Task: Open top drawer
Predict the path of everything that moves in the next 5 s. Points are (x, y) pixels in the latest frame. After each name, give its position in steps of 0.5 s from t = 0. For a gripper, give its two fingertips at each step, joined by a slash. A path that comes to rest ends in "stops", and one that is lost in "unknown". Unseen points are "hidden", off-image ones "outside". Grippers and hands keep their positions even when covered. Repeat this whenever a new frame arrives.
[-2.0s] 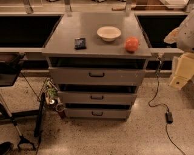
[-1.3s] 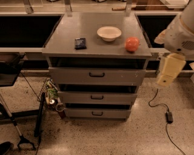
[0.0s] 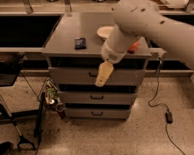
robot gripper with yellow fingers: (99, 85)/(105, 54) (90, 89)/(95, 61) (85, 89)/(92, 64) (80, 88)/(89, 64) (75, 84)/(86, 63) (73, 81)/(84, 61) (70, 81)/(81, 61) (69, 82)/(79, 62) (65, 84)/(74, 63) (63, 85)/(70, 64) (62, 86)/(67, 64)

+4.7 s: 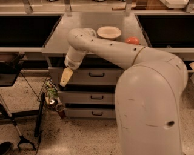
robot gripper with yellow fingers: (62, 85)/(69, 64) (62, 86)/(67, 64) (61, 87)/(65, 65) (58, 87)/(62, 65) (57, 88)/(60, 66) (56, 88)/(59, 67) (55, 87)/(58, 66) (54, 88)/(58, 67) (58, 90)/(61, 68) (64, 91)/(65, 70) (70, 93)/(70, 71)

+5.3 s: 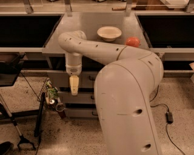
gray top drawer: (97, 74) (97, 74) (97, 75) (97, 76) (96, 77) (96, 78) stops
robot gripper with yellow fingers: (74, 94)/(73, 72) (76, 94)/(74, 72) (78, 95)/(76, 73) (82, 97)/(80, 74) (86, 98)/(83, 76) (91, 100)/(87, 77) (95, 101)/(89, 78) (96, 101)/(90, 78) (98, 101)/(93, 78) (102, 100)/(99, 77) (112, 96)/(113, 73)

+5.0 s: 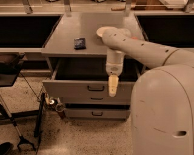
gray top drawer: (96, 79) (96, 79) (96, 79) (96, 79) (97, 81) (97, 83) (96, 86) stops
robot gripper with yellow fingers: (112, 96)/(113, 73) (121, 93)/(124, 70) (123, 95)/(125, 72) (124, 100)/(125, 77) (127, 105)/(127, 81) (132, 109)/(130, 85) (141, 113)/(133, 90) (145, 110)/(135, 91) (150, 107)/(136, 91) (152, 106)/(136, 93) (149, 109)/(131, 96)

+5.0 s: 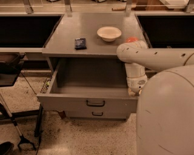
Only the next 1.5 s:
robot gripper with yellow fingers: (149, 109)/(131, 96) (151, 112)/(131, 97) (154, 114)/(130, 98) (158, 108)/(137, 89)

